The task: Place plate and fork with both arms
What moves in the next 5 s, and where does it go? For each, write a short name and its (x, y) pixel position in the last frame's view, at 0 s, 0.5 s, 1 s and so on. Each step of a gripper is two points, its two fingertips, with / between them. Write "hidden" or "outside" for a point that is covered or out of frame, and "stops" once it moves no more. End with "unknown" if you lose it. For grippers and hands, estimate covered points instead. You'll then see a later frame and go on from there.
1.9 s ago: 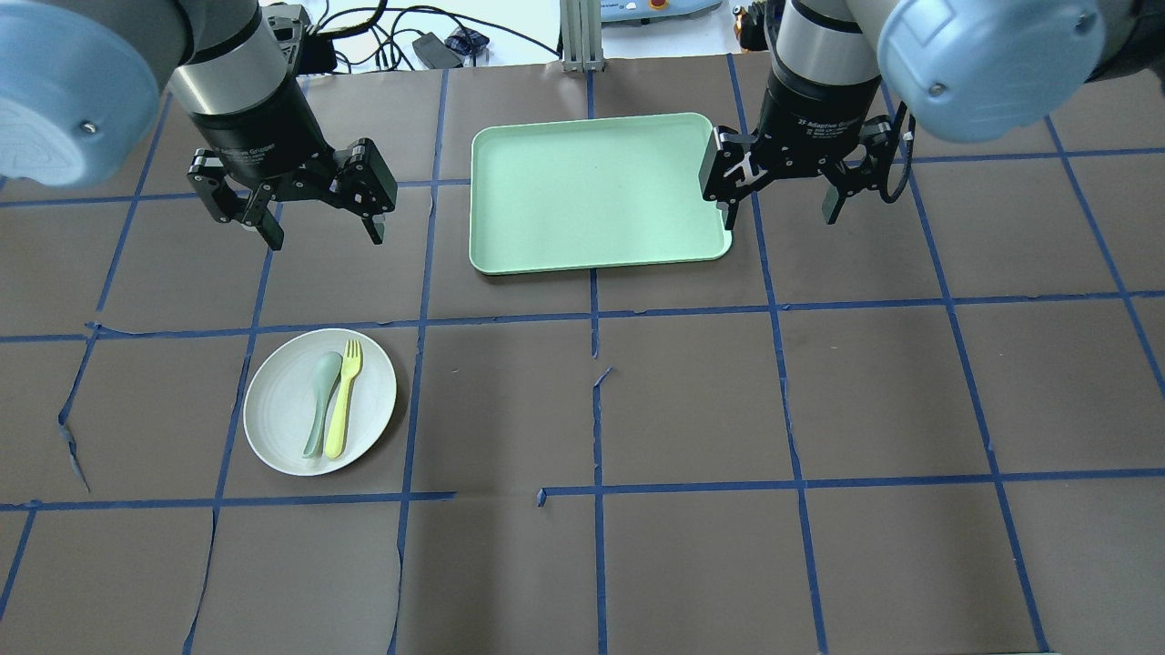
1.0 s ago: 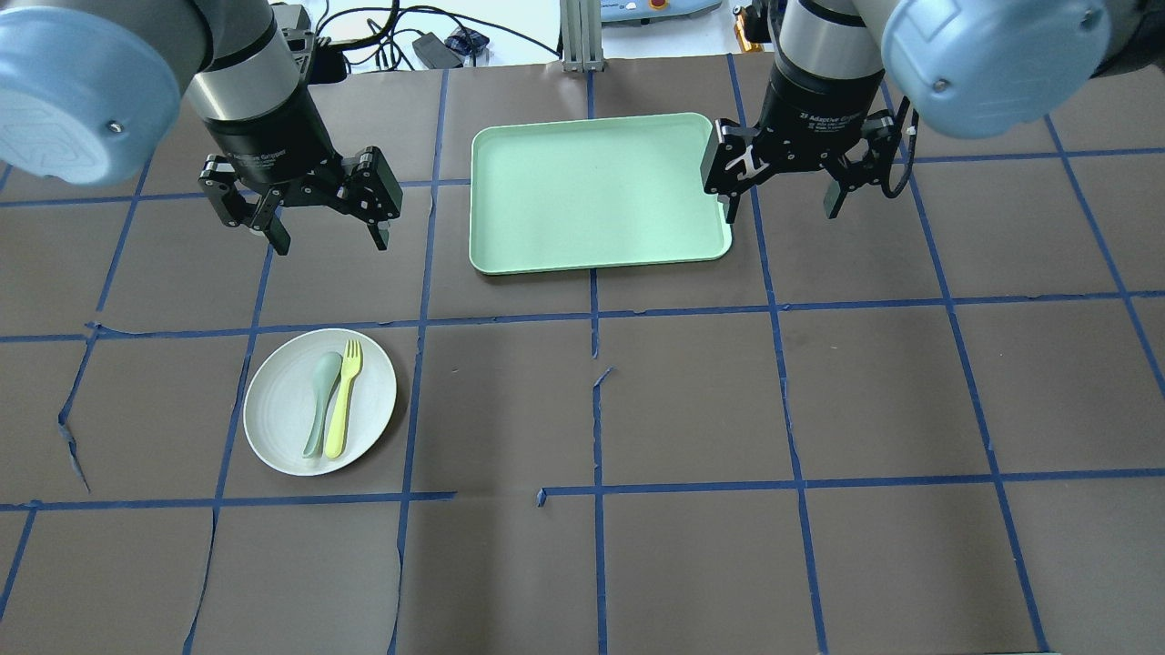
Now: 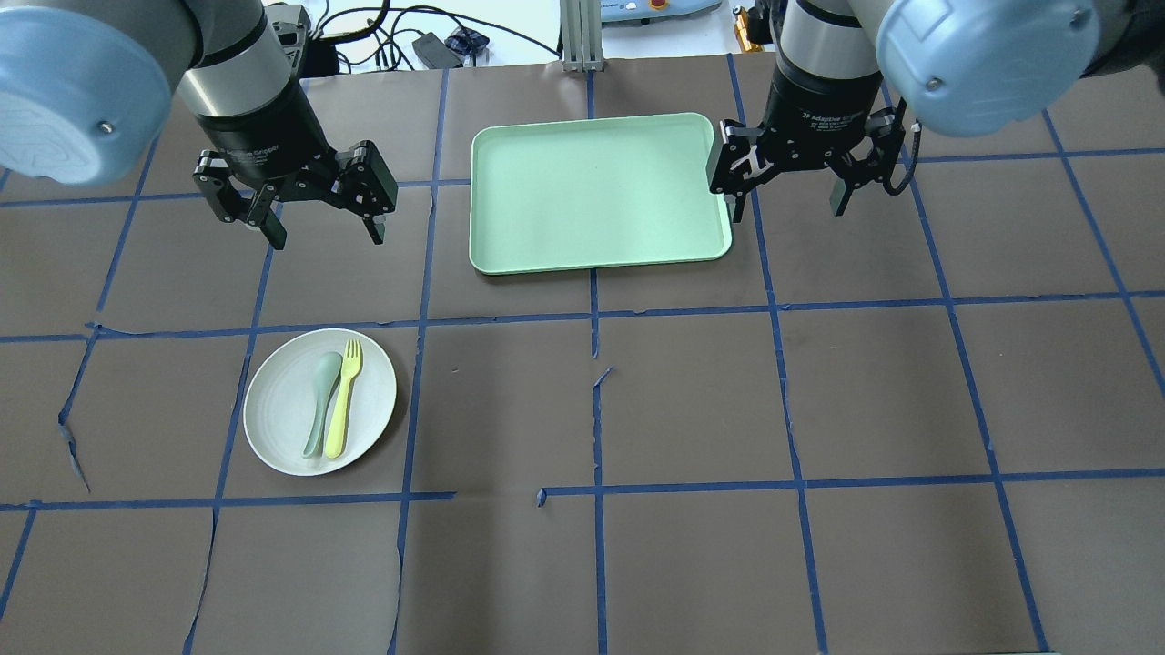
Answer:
robot's left gripper: (288, 244)/(378, 238) (290, 242)/(379, 236) (292, 244)/(381, 238) (293, 246)/(382, 240) (297, 253)/(385, 248) (299, 263)/(386, 258) (300, 269)/(387, 263) (299, 268)/(387, 263) (273, 264)/(357, 261) (216, 307)/(285, 307) (218, 358)/(268, 358)

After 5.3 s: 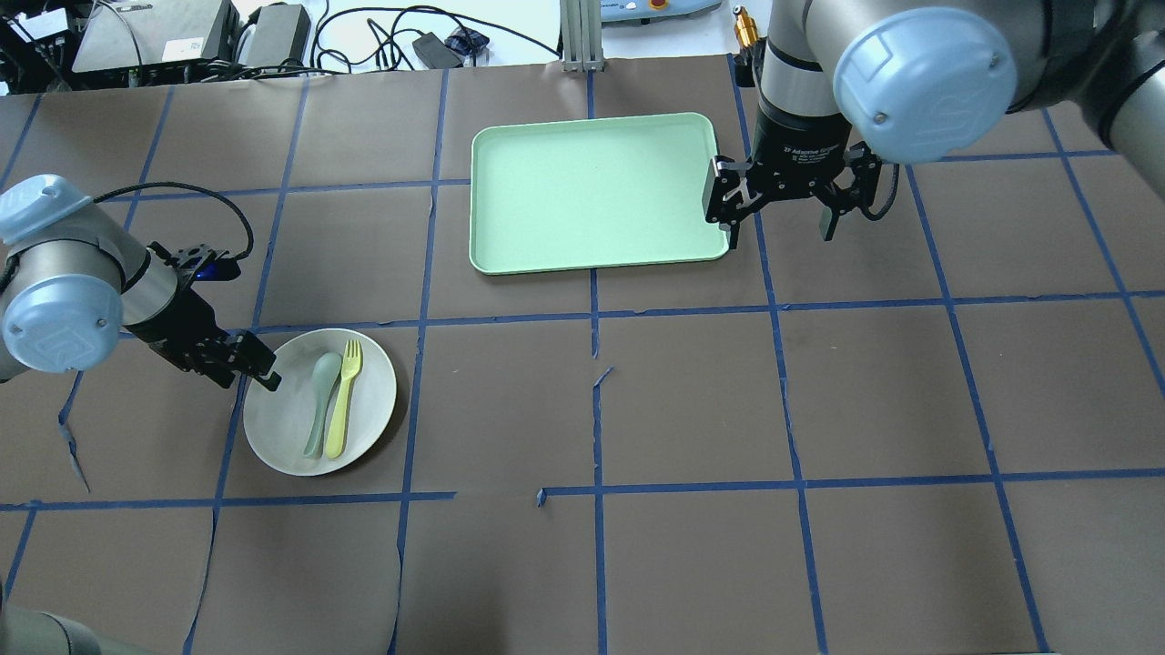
white round plate: (320, 400) (319, 399) (309, 387) (329, 297) (434, 199) (522, 171) (588, 180) (609, 185) stops
yellow plastic fork: (342, 400) (341, 399) (333, 386) (353, 297) (454, 198) (539, 170) (603, 179) (624, 187) stops
pale green spoon: (322, 400) (320, 399) (311, 386) (329, 305) (433, 211) (520, 183) (585, 191) (606, 196) stops
robot's left gripper: (234, 384)/(277, 385) (248, 400)/(266, 402) (248, 380)/(250, 381) (246, 306)/(249, 305) (366, 206)/(369, 205) (481, 174)/(483, 173) (534, 190)/(536, 189) (543, 198)/(558, 193) (469, 184)/(523, 172) (395, 197)/(457, 190) (386, 208)/(448, 200)
robot's right gripper: (737, 242)/(822, 235) (737, 249)/(822, 242) (737, 250)/(822, 242) (737, 245)/(821, 237) (737, 244)/(822, 236) (735, 241)/(819, 234) (734, 243)/(816, 236) (730, 231)/(812, 224) (702, 158)/(775, 153) (656, 145)/(702, 144) (629, 166)/(661, 166)

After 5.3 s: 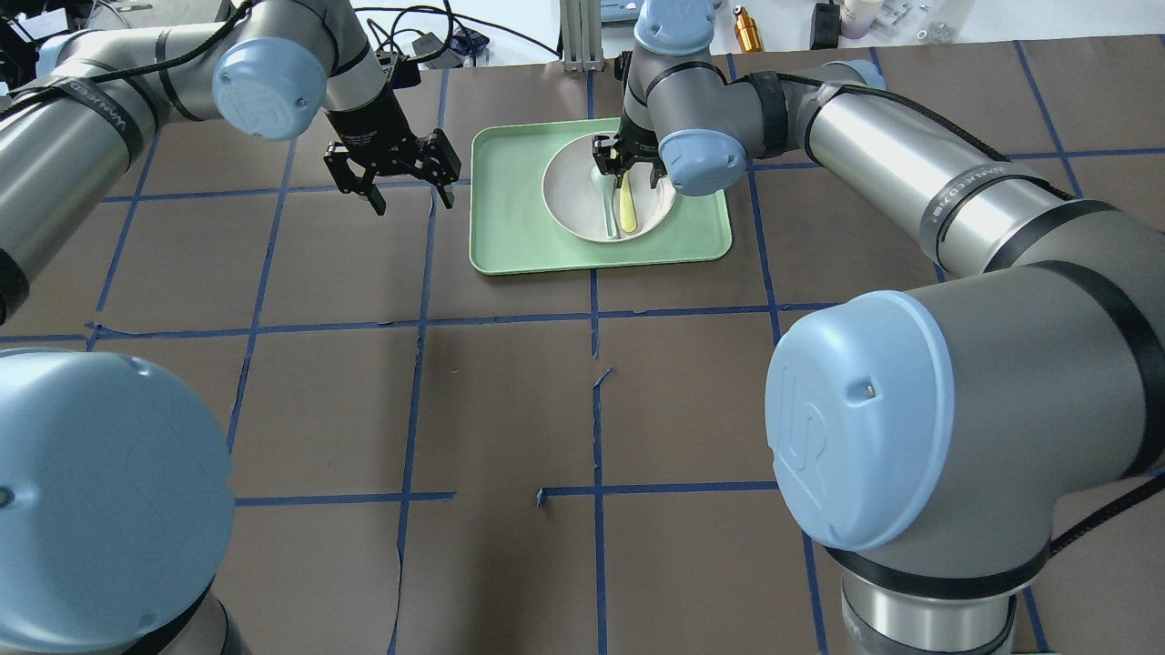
yellow plastic fork: (624, 187) (624, 187) (626, 185) (632, 177) (649, 154) (684, 155) (688, 176) (673, 191) stops
robot's left gripper: (386, 212)/(448, 205) (385, 215)/(448, 209) (385, 214)/(447, 208) (384, 213)/(447, 207) (381, 210)/(444, 203) (378, 211)/(441, 204) (379, 217)/(443, 210) (381, 218)/(445, 211) (369, 211)/(437, 203) (339, 199)/(414, 189) (317, 199)/(397, 189)
robot's right gripper: (623, 180)/(655, 181) (620, 192)/(652, 192) (623, 196)/(648, 197) (633, 194)/(638, 194) (638, 165)/(644, 165) (685, 171)/(690, 171) (684, 192)/(691, 192) (674, 184)/(710, 185) (704, 170)/(770, 167) (737, 183)/(819, 176) (714, 205)/(802, 196)

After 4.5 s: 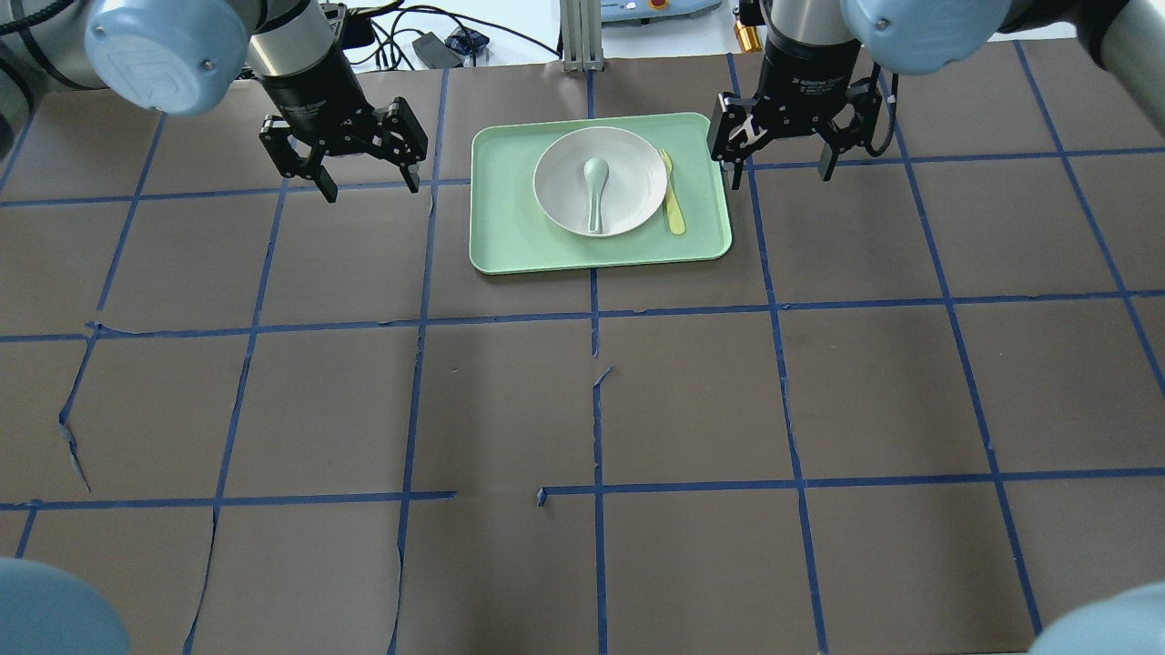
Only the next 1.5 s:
robot's left gripper: (339, 199)/(414, 189) (317, 199)/(397, 189) (321, 206)/(400, 196) (312, 223)/(395, 214)
robot's right gripper: (737, 183)/(819, 176) (714, 205)/(802, 196) stops

